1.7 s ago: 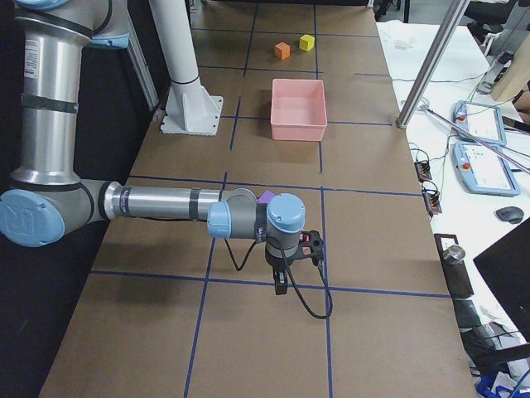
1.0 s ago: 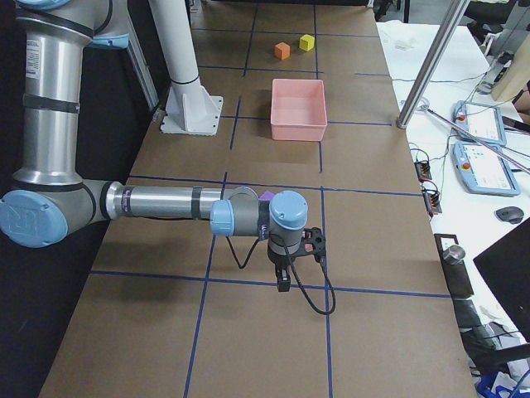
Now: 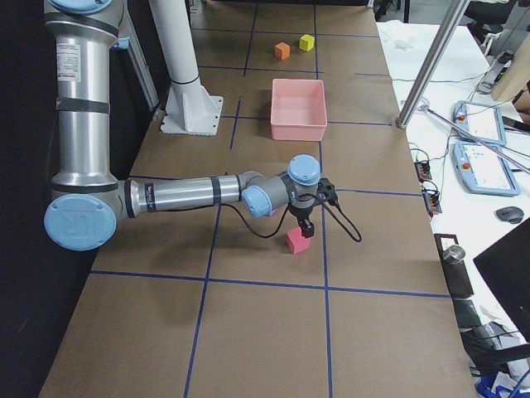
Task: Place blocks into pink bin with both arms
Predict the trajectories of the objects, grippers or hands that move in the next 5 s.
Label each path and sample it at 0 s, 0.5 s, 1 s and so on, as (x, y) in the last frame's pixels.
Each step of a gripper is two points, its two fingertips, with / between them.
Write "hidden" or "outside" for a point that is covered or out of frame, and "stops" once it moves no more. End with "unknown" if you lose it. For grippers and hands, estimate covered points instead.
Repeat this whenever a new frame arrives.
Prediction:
red block: (298, 240) (297, 241) (297, 241) (299, 235) (305, 216) (311, 197) (312, 150) (310, 133) (307, 128) stops
robot's left gripper: outside outside outside outside outside outside outside outside outside outside outside/(302, 3)
robot's right gripper: (294, 212)/(304, 234) (291, 214)/(301, 235) (295, 225)/(305, 246) (291, 229)/(302, 249) (293, 229)/(301, 244) (307, 191)/(313, 204) (309, 129)/(311, 142) (302, 97)/(301, 107) (302, 88)/(300, 103) (312, 98)/(314, 114) (322, 137)/(330, 155)

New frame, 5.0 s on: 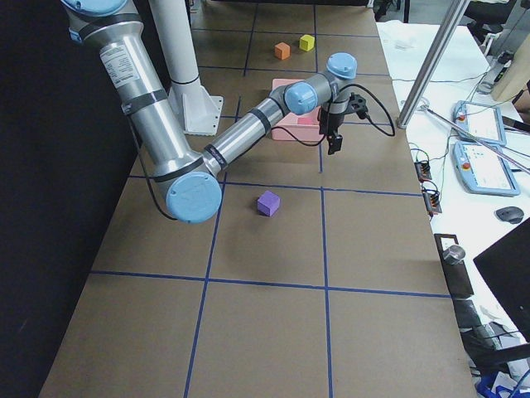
yellow block: (306, 42) (306, 42) (306, 42) (306, 42) (306, 42) (306, 42) (306, 42) (308, 43) (311, 46) (322, 48) (325, 56)
robot's left gripper: outside/(303, 1) (305, 16)/(296, 21) (309, 22)/(300, 28) (311, 31)/(303, 37) (310, 33)/(302, 39) (310, 33)/(302, 39) (309, 34)/(301, 40) (307, 38)/(299, 44) (309, 43)/(304, 47) (323, 45)/(318, 49) (328, 53)/(326, 58)
robot's right gripper: (322, 133)/(330, 152) (309, 189)/(324, 211) (294, 215)/(309, 238) (291, 217)/(306, 240) stops

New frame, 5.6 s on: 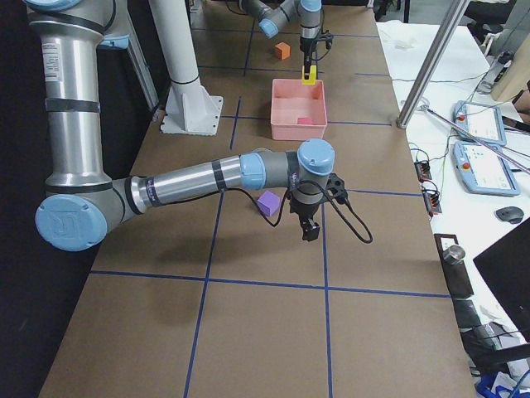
purple block: (268, 203) (268, 203) (268, 203) (268, 203) (268, 203) (270, 199) (271, 196) (274, 175) (281, 126) (284, 117) (287, 122)
yellow block: (309, 75) (307, 84) (305, 92) (303, 97) stops
robot's left gripper: (308, 71)/(307, 78) (303, 66)/(301, 76) (307, 56)/(299, 65) (315, 42)/(305, 51) (315, 40)/(305, 48) (315, 40)/(305, 48) (315, 40)/(305, 48) (314, 39)/(304, 47) (306, 32)/(297, 40) (304, 28)/(296, 36) (304, 27)/(296, 35)
robot's right gripper: (294, 213)/(305, 237) (294, 205)/(304, 230) (290, 187)/(305, 207) (276, 185)/(293, 200) (266, 189)/(282, 204) (260, 196)/(276, 211) (260, 201)/(271, 211) (268, 175)/(277, 186) (277, 124)/(280, 135) (273, 100)/(272, 110) (272, 97)/(271, 110)

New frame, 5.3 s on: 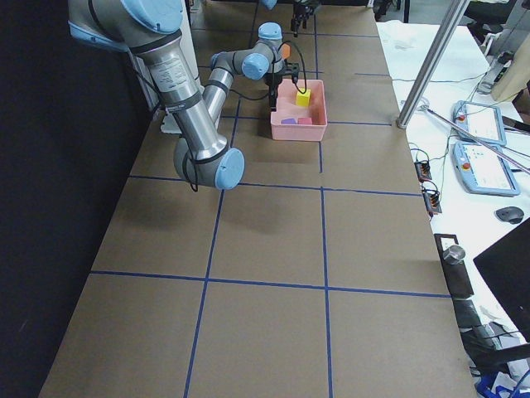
orange block: (282, 51) hidden hidden (282, 51) (282, 51) (284, 51) (285, 52) (287, 54) (290, 60) (292, 66) (291, 80)
robot's left gripper: (304, 27)/(296, 35) (301, 27)/(293, 34) (297, 28)/(288, 35) (291, 37)/(282, 43) (288, 41)/(278, 47) (285, 46)/(276, 51) (283, 52)/(277, 56) (295, 48)/(289, 52) (300, 52)/(297, 58) (291, 65)/(288, 73) (289, 59)/(286, 69)
robot's right gripper: (275, 97)/(274, 111) (283, 100)/(283, 115) (285, 116)/(290, 132) (283, 133)/(290, 150) (283, 137)/(290, 154) (282, 138)/(289, 155) (282, 139)/(289, 156) (283, 142)/(290, 160) (286, 159)/(295, 178) (287, 168)/(297, 188) (287, 169)/(297, 189)

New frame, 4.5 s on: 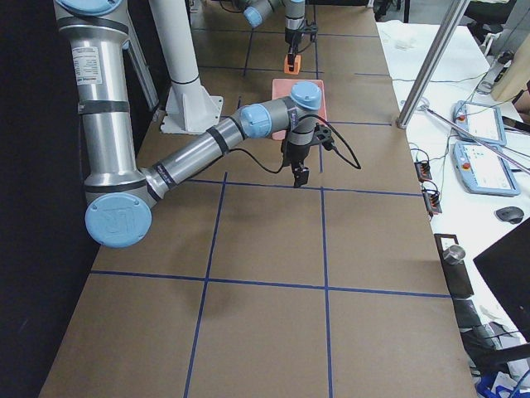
orange block: (292, 65) (291, 79) (290, 93) (290, 98) stops
robot's left gripper: (291, 66)/(289, 73) (289, 60)/(286, 70) (304, 41)/(298, 52) (321, 11)/(313, 20) outside outside stops
robot's right gripper: (286, 168)/(297, 188) (287, 169)/(297, 189) (281, 194)/(293, 216) (259, 241)/(268, 269) (259, 247)/(264, 277) (258, 249)/(265, 279) (253, 258)/(259, 288) stops

